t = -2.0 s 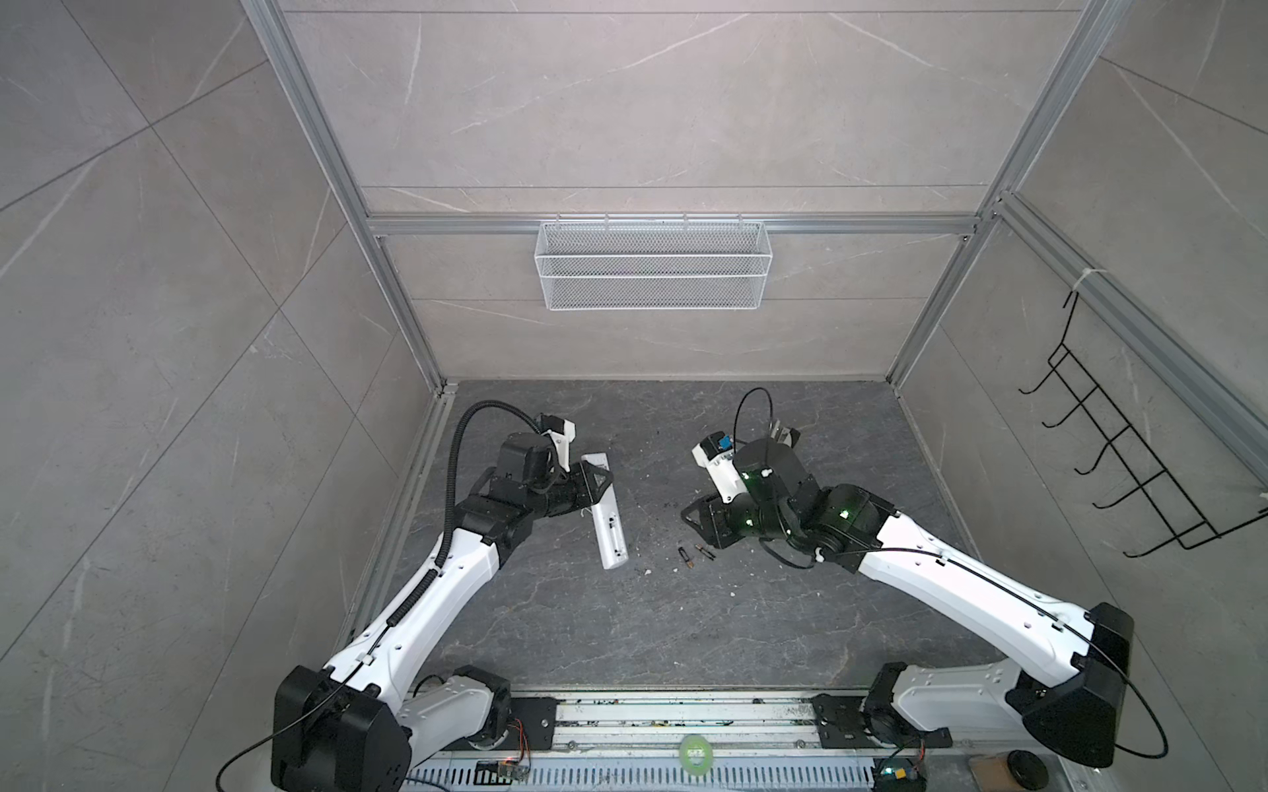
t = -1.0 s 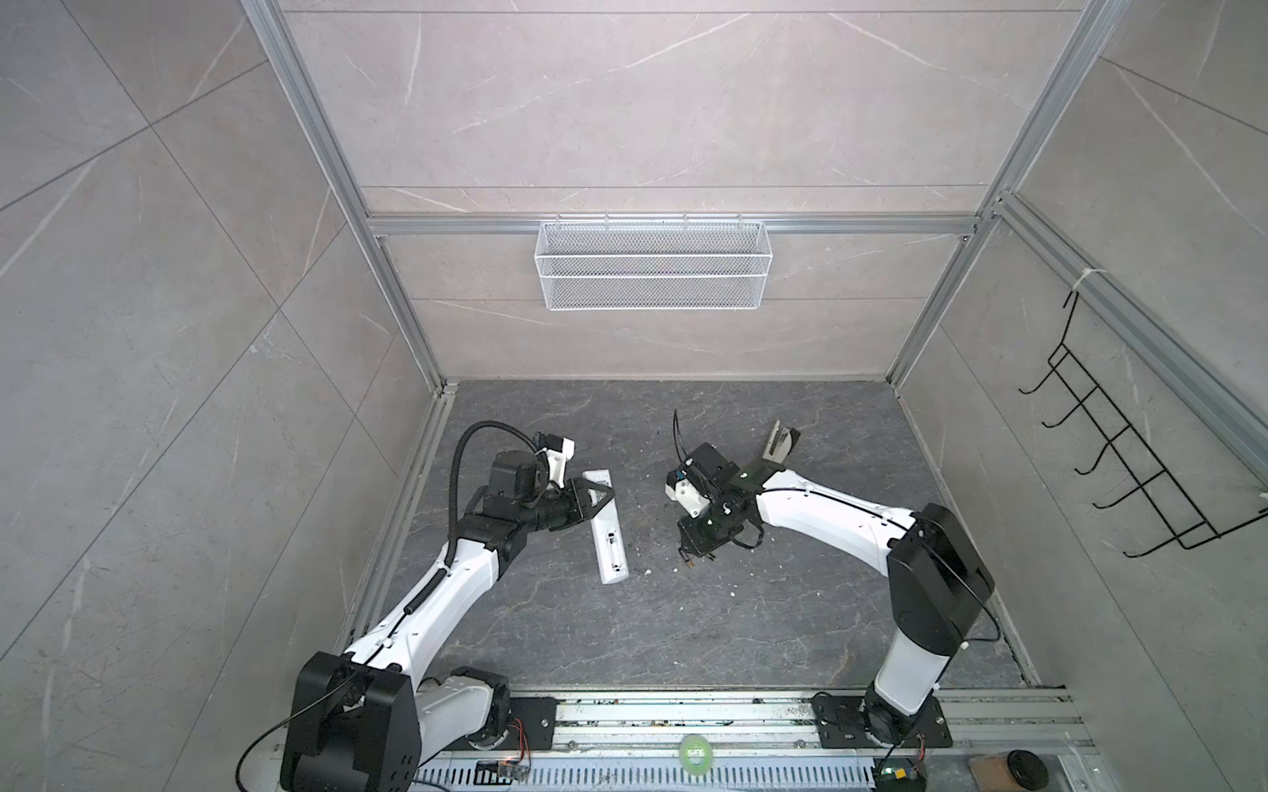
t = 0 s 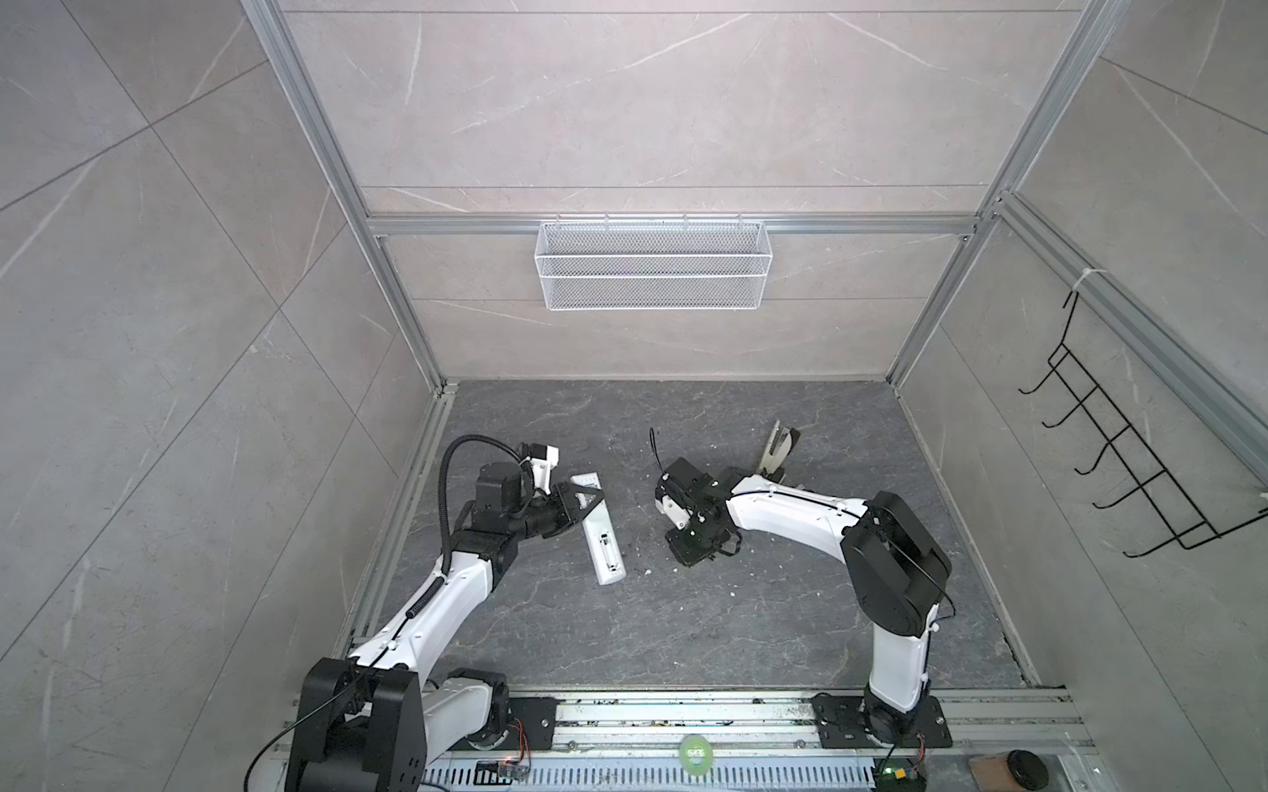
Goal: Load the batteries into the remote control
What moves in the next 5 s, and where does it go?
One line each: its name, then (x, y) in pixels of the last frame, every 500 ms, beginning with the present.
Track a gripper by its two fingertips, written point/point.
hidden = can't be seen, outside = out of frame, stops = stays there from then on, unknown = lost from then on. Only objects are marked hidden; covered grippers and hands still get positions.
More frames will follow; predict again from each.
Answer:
robot's right gripper: (679, 560)/(690, 553) (680, 563)/(691, 557) (681, 565)/(692, 558) (684, 566)/(693, 561) (685, 566)/(688, 564) (666, 564)/(670, 561) (633, 564)/(637, 561) stops

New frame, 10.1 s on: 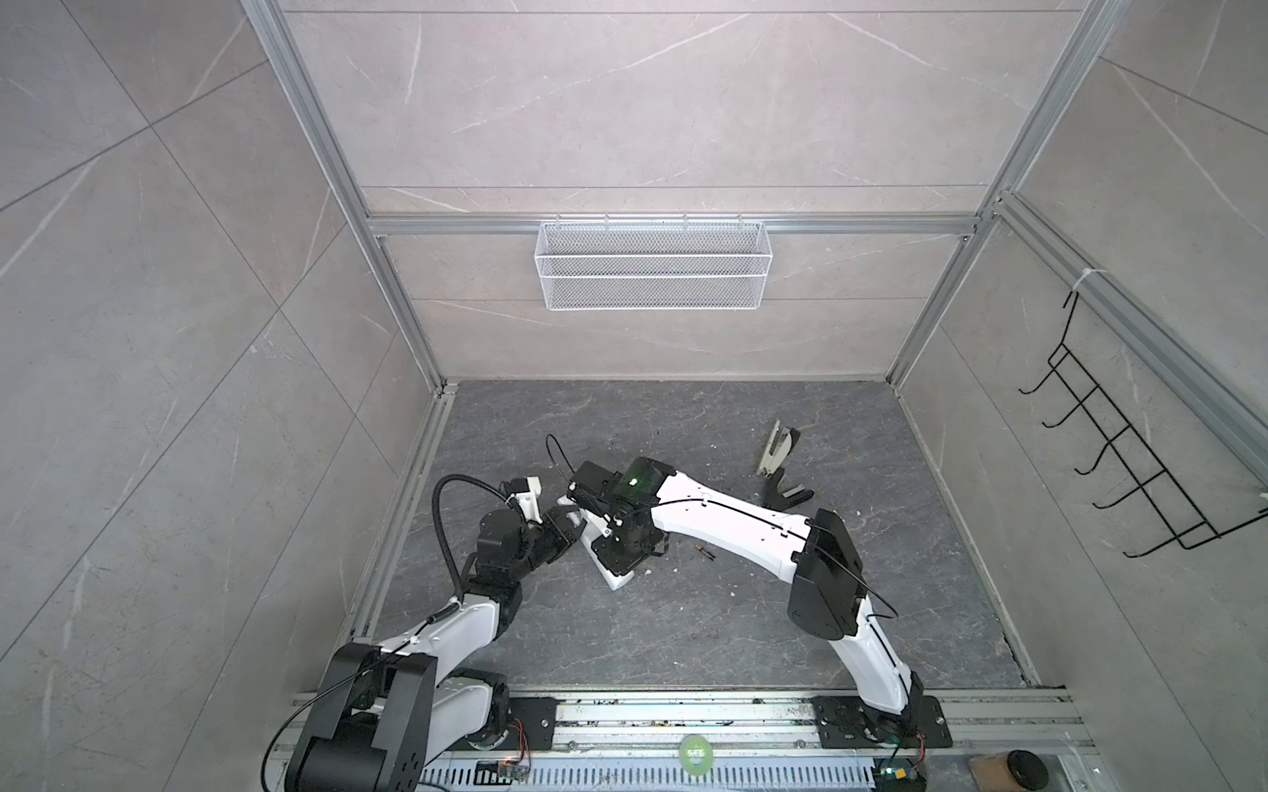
white remote control: (596, 543) (598, 544) (600, 547) (606, 548) (613, 558) stops
robot's left gripper: (589, 511)/(592, 508) (589, 511)/(592, 508) (593, 516)/(596, 513) (605, 515)/(609, 512) (617, 526)/(619, 523) stops
robot's right gripper: (618, 568)/(627, 561) (615, 569)/(628, 559) (611, 569)/(632, 551) (637, 596)/(650, 567) (646, 618)/(645, 589) (637, 617)/(633, 595) (633, 614)/(630, 593) (631, 611)/(629, 594) (629, 604)/(627, 590) (629, 599)/(627, 588) (628, 593)/(627, 584)

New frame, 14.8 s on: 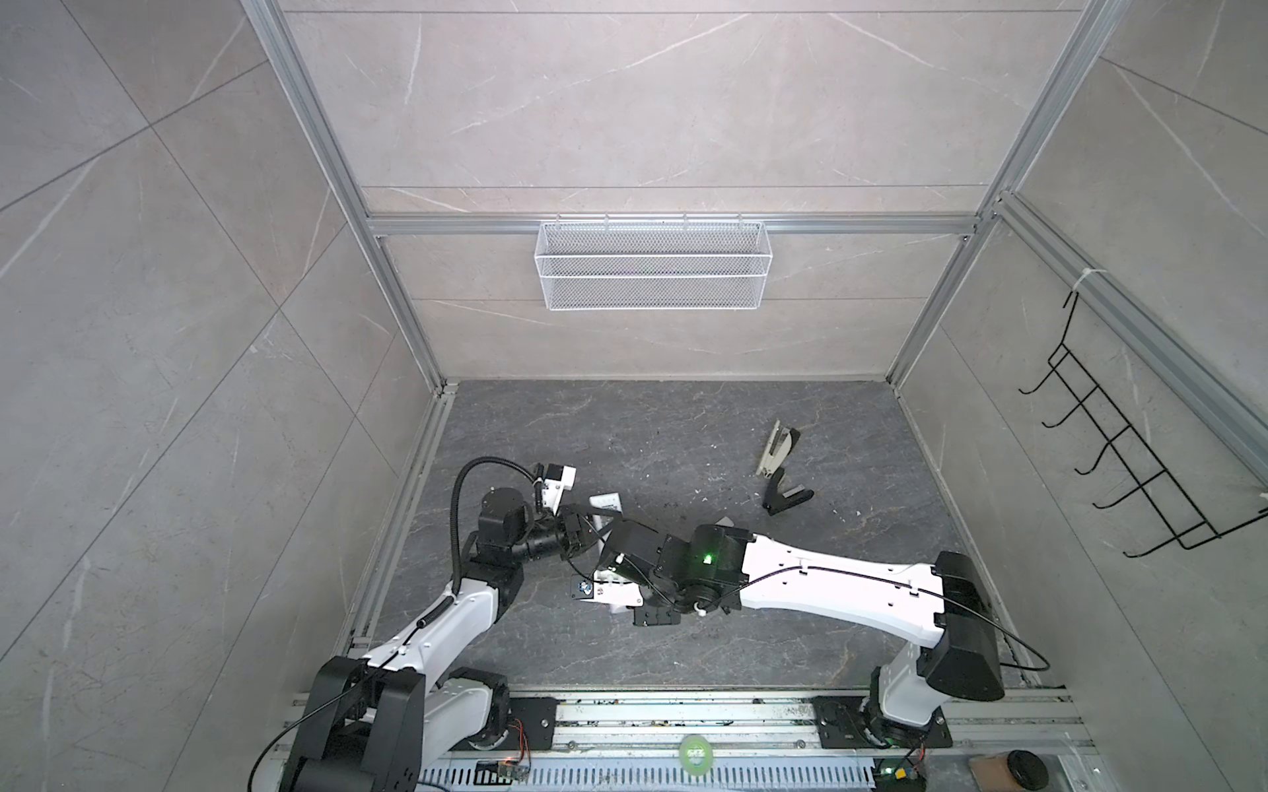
robot's right gripper: (633, 593)/(633, 584) (634, 591)/(634, 583) (635, 586)/(635, 580) (634, 581)/(634, 579) (634, 579)/(634, 578) (647, 576)/(647, 575) (645, 582)/(647, 573) (640, 586)/(661, 550) (620, 597)/(642, 572) (620, 595)/(635, 581) (625, 591)/(632, 585)

